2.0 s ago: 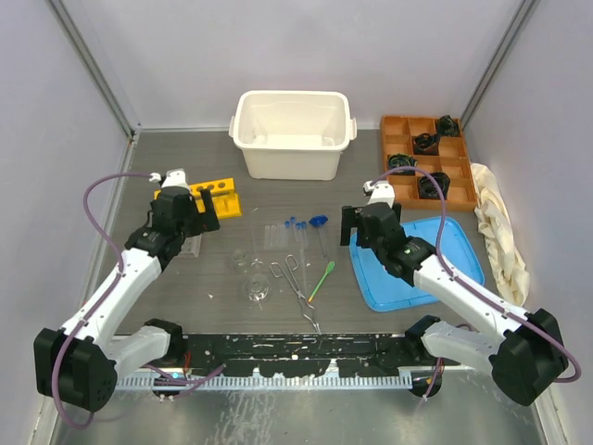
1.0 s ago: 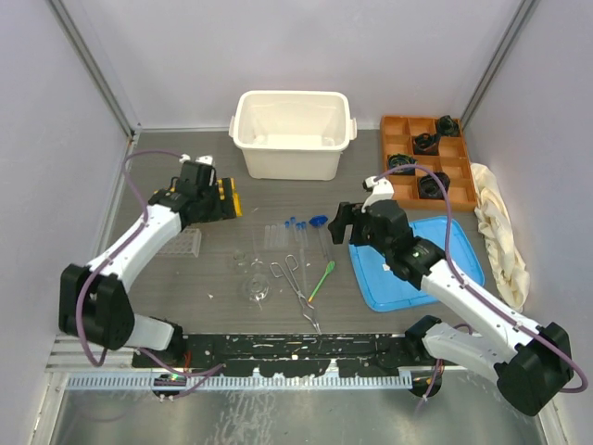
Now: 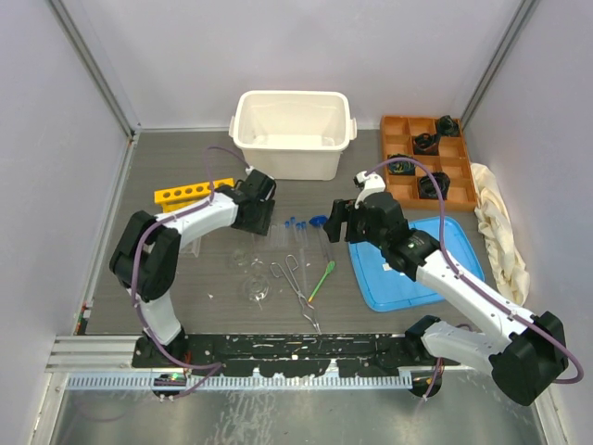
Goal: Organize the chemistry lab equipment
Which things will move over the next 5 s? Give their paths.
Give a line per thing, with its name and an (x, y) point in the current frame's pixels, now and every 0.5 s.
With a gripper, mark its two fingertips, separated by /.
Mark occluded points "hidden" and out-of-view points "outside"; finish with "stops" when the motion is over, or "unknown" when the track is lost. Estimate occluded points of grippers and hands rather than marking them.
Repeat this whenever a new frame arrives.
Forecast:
clear glass test tube: (267, 237) (267, 237) (267, 237) (267, 237) (266, 237) (261, 236) (253, 232) (249, 236) (246, 237) (246, 237) (245, 232)
robot's left gripper: (246, 229)/(262, 232) (256, 231)/(271, 235) (257, 238)/(269, 241) (259, 243)/(270, 245) (264, 243)/(268, 244) (259, 237)/(263, 238) (250, 241)/(253, 242) (246, 247)/(249, 248) stops
robot's right gripper: (325, 226)/(350, 222) (325, 226)/(351, 222) (325, 225)/(351, 222) (326, 225)/(351, 221) (326, 226)/(351, 222) (321, 222)/(344, 218) (293, 214)/(304, 210) (255, 230)/(262, 226) (249, 225)/(256, 222) (247, 226)/(252, 223) (246, 227)/(248, 226)

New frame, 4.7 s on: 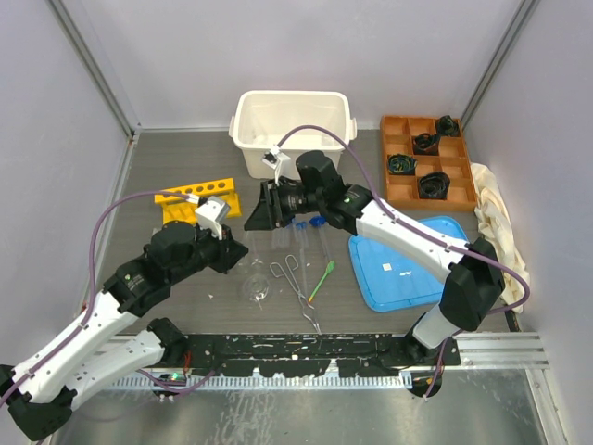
clear glass test tube: (246, 237) (244, 228) (242, 218) (233, 201) (226, 191) stops
robot's left gripper: (244, 246)/(247, 248) (240, 244)/(248, 248) (208, 235)/(225, 237) (178, 216)/(195, 212) (176, 215)/(192, 210) (179, 215)/(194, 211) (181, 215)/(196, 210) (182, 215)/(197, 210) stops
robot's right gripper: (245, 227)/(250, 224) (246, 227)/(248, 226) (239, 206)/(242, 204) (229, 195)/(232, 192) (215, 170)/(218, 168) (221, 182)/(225, 180) stops

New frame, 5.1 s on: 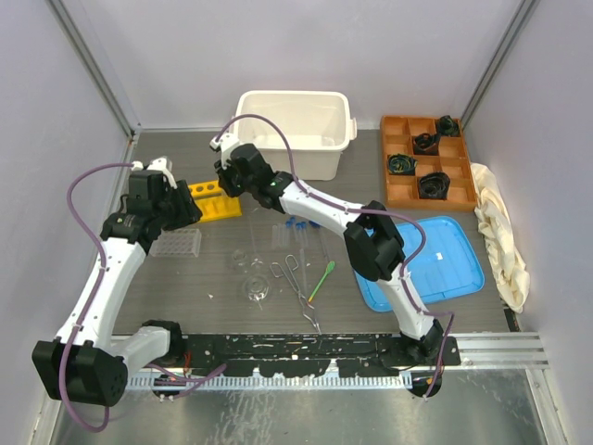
robot's left gripper: (186, 217)/(200, 212) (185, 217)/(201, 212) (186, 218)/(204, 213) (192, 219)/(209, 213) (233, 233)/(249, 232) (260, 226)/(274, 227) (264, 230)/(277, 232) (262, 235)/(274, 236) (264, 235)/(275, 237) (266, 239)/(277, 241) (267, 241)/(274, 242)
robot's right gripper: (220, 184)/(223, 182) (221, 190)/(224, 187) (220, 191)/(225, 187) (232, 203)/(242, 195) (299, 177)/(314, 173) (351, 197)/(365, 196) (352, 206)/(365, 205) (351, 209)/(364, 207) stops

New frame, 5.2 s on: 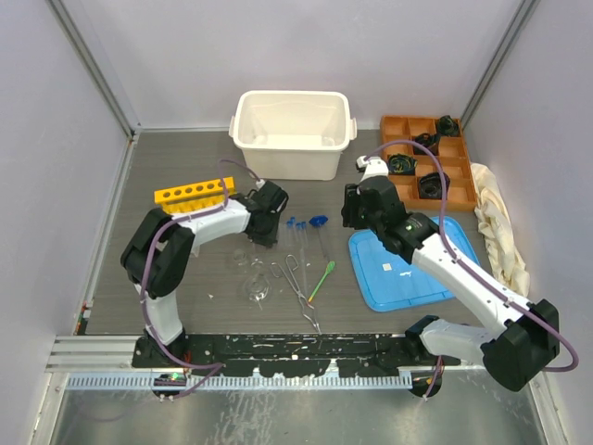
clear glass test tube: (271, 236) (262, 232) (268, 233) (262, 232) (262, 232) (261, 231) (249, 218) (231, 210) (216, 199) stops
robot's left gripper: (268, 245)/(269, 245) (260, 238)/(261, 238) (265, 239)/(267, 240) (262, 236)/(263, 236) (262, 237)/(264, 237) (262, 237)/(265, 239) (223, 224)/(241, 228) (167, 212)/(183, 207) (169, 214)/(183, 207) (172, 214)/(185, 208) (174, 216)/(186, 210)
robot's right gripper: (344, 212)/(356, 210) (318, 217)/(329, 216) (279, 216)/(287, 213) (267, 224)/(274, 221) (265, 223)/(272, 221) (266, 223)/(267, 222) (255, 207)/(257, 206) (227, 206)/(230, 204) (209, 184)/(211, 182) stops

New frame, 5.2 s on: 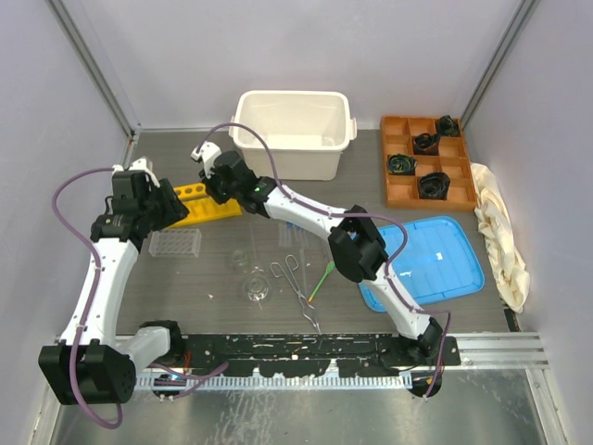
clear glass test tube: (281, 235) (281, 235) (281, 235) (281, 235) (281, 235) (281, 235) (281, 235) (281, 235) (279, 234) (264, 226) (248, 222)
robot's left gripper: (174, 216)/(187, 210) (175, 217)/(189, 211) (183, 218)/(194, 213) (233, 231)/(246, 229) (263, 224)/(276, 225) (267, 232)/(279, 233) (270, 235)/(282, 237) (272, 236)/(283, 237) (276, 238)/(278, 238) (266, 229)/(268, 229) (246, 229)/(247, 230)
robot's right gripper: (207, 191)/(210, 189) (203, 194)/(215, 182) (235, 193)/(249, 182) (312, 183)/(331, 178) (339, 203)/(357, 200) (340, 203)/(359, 201) (341, 203)/(359, 201) (341, 205)/(359, 203) (339, 207)/(358, 204) (322, 209)/(338, 206) (264, 209)/(273, 205)

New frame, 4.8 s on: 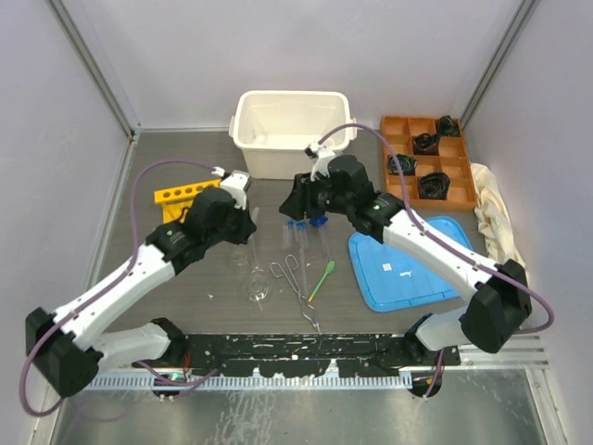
clear glass test tube: (254, 220) (242, 223) (236, 223) (235, 223) (235, 223) (235, 223) (223, 215) (211, 205) (205, 200) stops
robot's left gripper: (252, 226)/(254, 226) (241, 229)/(242, 229) (237, 227)/(238, 228) (237, 228)/(238, 228) (236, 228)/(237, 229) (223, 224)/(243, 229) (183, 202)/(203, 198) (164, 207)/(179, 198) stops
robot's right gripper: (281, 209)/(292, 205) (242, 216)/(249, 212) (237, 217)/(244, 213) (236, 215)/(243, 211) (237, 215)/(240, 213) (238, 215)/(241, 213) (229, 197)/(232, 195) (211, 199)/(214, 196) (199, 189)/(202, 186) stops

